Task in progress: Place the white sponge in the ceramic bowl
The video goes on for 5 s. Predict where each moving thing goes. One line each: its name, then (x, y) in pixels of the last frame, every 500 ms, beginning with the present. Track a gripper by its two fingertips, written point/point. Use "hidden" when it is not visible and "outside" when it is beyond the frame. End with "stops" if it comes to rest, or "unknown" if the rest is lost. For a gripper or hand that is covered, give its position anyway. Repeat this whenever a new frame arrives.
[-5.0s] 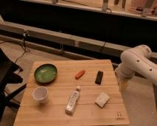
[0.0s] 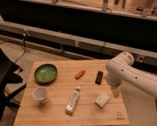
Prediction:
robot's right gripper: (115, 97)/(105, 80) (115, 98)/(103, 82) (114, 98)/(101, 83) (113, 99)/(100, 85) (113, 100)/(99, 86) (112, 101)/(99, 86) (111, 102)/(98, 87) (111, 102)/(98, 87) (110, 103)/(98, 88) (110, 103)/(98, 88) (109, 104)/(98, 89)

